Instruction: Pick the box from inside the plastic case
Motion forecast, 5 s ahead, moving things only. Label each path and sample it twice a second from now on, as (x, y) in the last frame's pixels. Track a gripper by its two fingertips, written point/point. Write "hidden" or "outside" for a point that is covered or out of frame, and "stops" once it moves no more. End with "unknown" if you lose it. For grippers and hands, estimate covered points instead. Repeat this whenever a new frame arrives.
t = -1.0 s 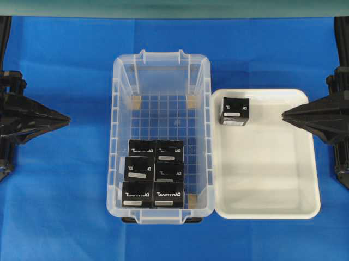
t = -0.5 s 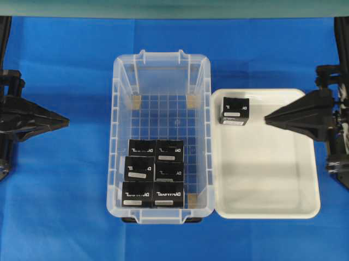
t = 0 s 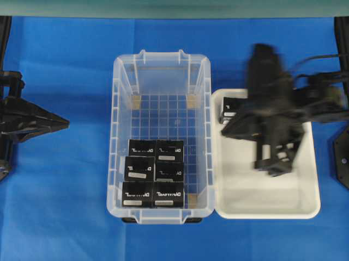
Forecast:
black Dynamixel box: (140, 169) (140, 169) (140, 169) (140, 169) (140, 169) (140, 166) (140, 161) (141, 158) (149, 119) (221, 99) (265, 110)
robot's left gripper: (58, 116)/(58, 116) (55, 117)/(55, 117) (52, 120)/(52, 120) stops
robot's right gripper: (225, 136)/(225, 136) (176, 147)/(177, 147) (151, 166)/(152, 143) (142, 183)/(142, 145) (135, 187)/(136, 150) (135, 184)/(135, 147) (135, 181)/(135, 145) (138, 174)/(138, 149) (141, 143)/(143, 118) (223, 110)/(223, 83) (270, 123)/(269, 99)

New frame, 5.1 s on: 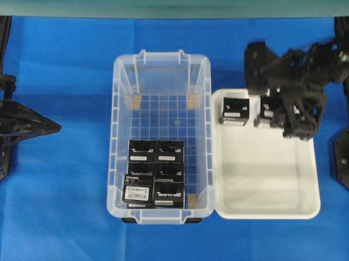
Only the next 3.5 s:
black Dynamixel box: (271, 112) (267, 111) (264, 110) stops
robot's left gripper: (52, 120)/(52, 120) (52, 120)/(52, 120) (53, 116)/(53, 116) (53, 115)/(53, 116) (53, 115)/(53, 115) (53, 115)/(53, 115) (51, 115)/(51, 115) (47, 114)/(47, 115)
robot's right gripper: (271, 127)/(269, 103) (264, 126)/(263, 105) (257, 125)/(255, 104) (257, 121)/(257, 100) (252, 120)/(251, 88) (258, 92)/(260, 51) (284, 89)/(291, 37) (288, 116)/(288, 68)

